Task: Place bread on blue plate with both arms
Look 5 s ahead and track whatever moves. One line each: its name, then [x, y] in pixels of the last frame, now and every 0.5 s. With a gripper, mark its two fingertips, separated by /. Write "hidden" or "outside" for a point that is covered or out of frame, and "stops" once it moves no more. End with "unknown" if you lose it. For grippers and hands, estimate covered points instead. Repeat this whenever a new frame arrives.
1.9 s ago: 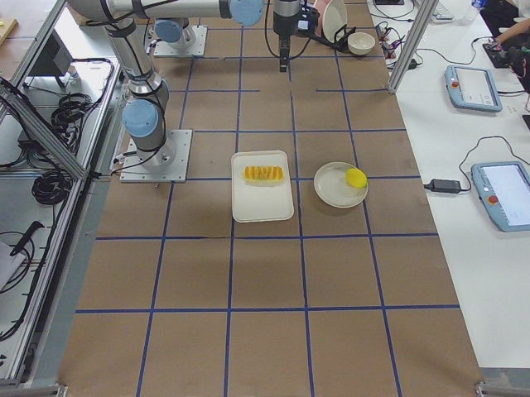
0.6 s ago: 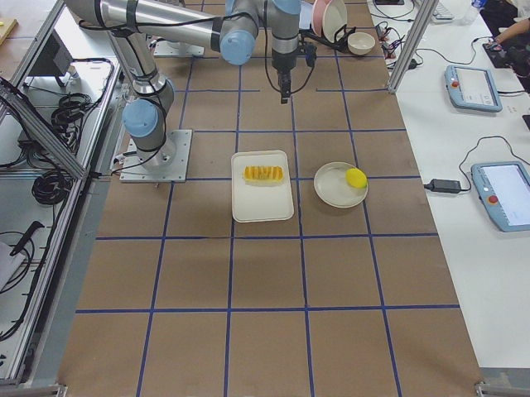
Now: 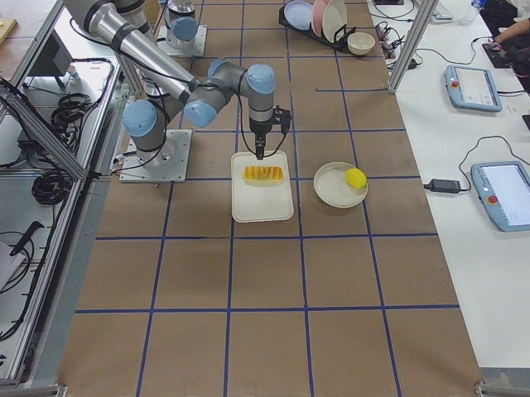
ridged yellow bread: [263, 173] [263, 173] [263, 173] [263, 173] [263, 173] [262, 166] [259, 145] [256, 124] [255, 101] [259, 79] [269, 75]
blue plate: [299, 15] [299, 15] [299, 15] [299, 14] [300, 13] [298, 12] [294, 14] [290, 17] [289, 26] [293, 51] [295, 67]
left gripper: [260, 159]/[260, 151] [260, 168]/[260, 159] [260, 177]/[260, 168] [260, 181]/[260, 172] [260, 180]/[260, 172] [259, 171]/[259, 165] [256, 149]/[256, 143] [253, 127]/[253, 121] [252, 104]/[252, 98] [257, 82]/[256, 76] [268, 79]/[267, 73]
right gripper: outside outside [306, 8]/[306, 3] [307, 7]/[307, 3] [307, 4]/[307, 2] [306, 3]/[306, 1] [301, 5]/[301, 3] [296, 6]/[296, 4] [294, 15]/[294, 12] [299, 36]/[299, 33] [301, 45]/[301, 41]

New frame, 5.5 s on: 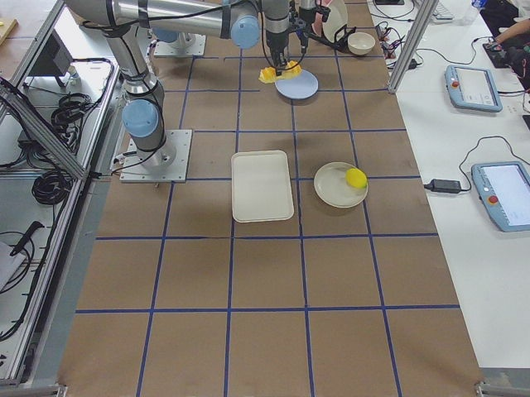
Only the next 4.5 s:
ridged yellow bread: [280, 72] [292, 73] [303, 74] [304, 79] [302, 84] stops
left gripper: [280, 75]/[277, 70] [291, 76]/[289, 71] [302, 77]/[300, 72] [303, 81]/[301, 76] [302, 86]/[299, 81] [303, 79]/[301, 74] [306, 71]/[304, 65] [304, 65]/[303, 60] [297, 65]/[296, 60] [289, 65]/[289, 60]

